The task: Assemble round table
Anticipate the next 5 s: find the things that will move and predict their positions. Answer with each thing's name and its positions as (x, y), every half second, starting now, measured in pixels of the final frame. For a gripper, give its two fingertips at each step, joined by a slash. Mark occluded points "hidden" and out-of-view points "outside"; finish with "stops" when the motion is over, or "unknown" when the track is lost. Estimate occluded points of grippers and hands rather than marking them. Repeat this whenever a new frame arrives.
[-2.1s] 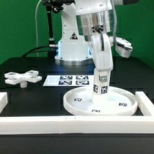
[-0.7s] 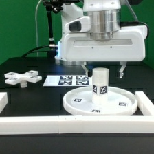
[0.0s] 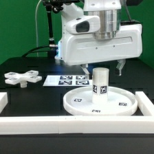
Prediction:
gripper: (92, 79)/(115, 75) (98, 80)/(112, 74) (102, 81)/(107, 74) (108, 83)/(102, 75) (107, 84)/(97, 76) (103, 83)/(98, 78) (98, 82)/(100, 77) (95, 81)/(102, 77) (93, 80)/(106, 78) (94, 79)/(109, 79) (94, 78)/(108, 80)

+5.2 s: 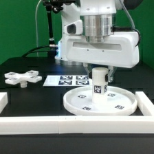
gripper: (94, 79)/(107, 81) (95, 78)/(106, 81) (99, 77)/(104, 81) (98, 75)/(107, 80) (79, 57)/(95, 57) (76, 57)/(92, 57) (56, 60)/(76, 58) (51, 61)/(72, 58) (45, 63)/(67, 60) (33, 65)/(53, 61) (11, 62)/(31, 59)

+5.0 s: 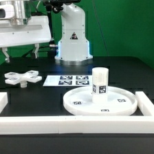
white cross-shaped table base: (23, 78) (23, 78) (23, 78) (23, 78) (23, 78) (23, 78) (23, 78) (24, 78) (26, 76) (37, 72) (54, 66)
gripper: (11, 62)/(31, 59) (8, 66)/(29, 64) (8, 68)/(29, 66) (9, 73)/(30, 71) (10, 75)/(31, 73) (12, 76)/(31, 74) (12, 78)/(32, 75) (12, 79)/(31, 76) (15, 79)/(28, 77) (28, 73)/(42, 71) (59, 61)/(74, 59)

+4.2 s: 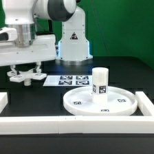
white round tabletop: (100, 102) (100, 102) (100, 102) (100, 102) (100, 102) (100, 102) (100, 102) (100, 102) (100, 102) (98, 102) (97, 101)
white cylindrical table leg: (100, 86) (100, 86) (100, 86) (100, 86) (100, 86) (100, 86) (100, 86) (100, 86) (99, 86) (98, 85) (97, 85)
white cross-shaped table base: (27, 76) (44, 70) (60, 64) (77, 57) (89, 54) (96, 57) (100, 58) (101, 59) (100, 58) (98, 57) (97, 61)
gripper: (18, 77)/(32, 75) (40, 69)/(54, 67) (68, 56)/(84, 55) (68, 57)/(84, 56) (85, 51)/(102, 49) (88, 55)/(104, 54) (90, 59)/(107, 57) (92, 59)/(109, 57) (90, 58)/(107, 56) (90, 57)/(106, 55) (87, 60)/(104, 59)

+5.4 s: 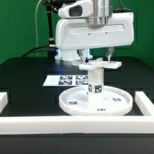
white round tabletop: (96, 101) (95, 102) (95, 102) (93, 102) (91, 103) (86, 103) (81, 103) stops
white cylindrical table leg: (96, 85) (95, 85) (94, 86) (92, 86) (91, 86) (86, 87) (81, 87) stops
white cross-shaped table base: (96, 65) (96, 65) (95, 65) (93, 66) (91, 66) (86, 65) (80, 65) (80, 67) stops
gripper: (88, 66)/(104, 64) (87, 66)/(102, 64) (87, 66)/(103, 64) (82, 66)/(99, 65) (83, 66)/(98, 65) (84, 66)/(93, 66) (82, 66)/(78, 66) (88, 64)/(83, 65) (94, 52)/(95, 52) (91, 55)/(101, 53) (88, 54)/(108, 51)

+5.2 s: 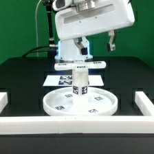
gripper: (86, 54)/(109, 51) (82, 54)/(108, 50) (81, 54)/(104, 50) (82, 57)/(99, 53) (78, 60)/(94, 55) (75, 61)/(91, 56) (72, 64)/(88, 58) (72, 68)/(88, 62) (75, 67)/(85, 63) (75, 66)/(86, 63) (74, 66)/(90, 64)

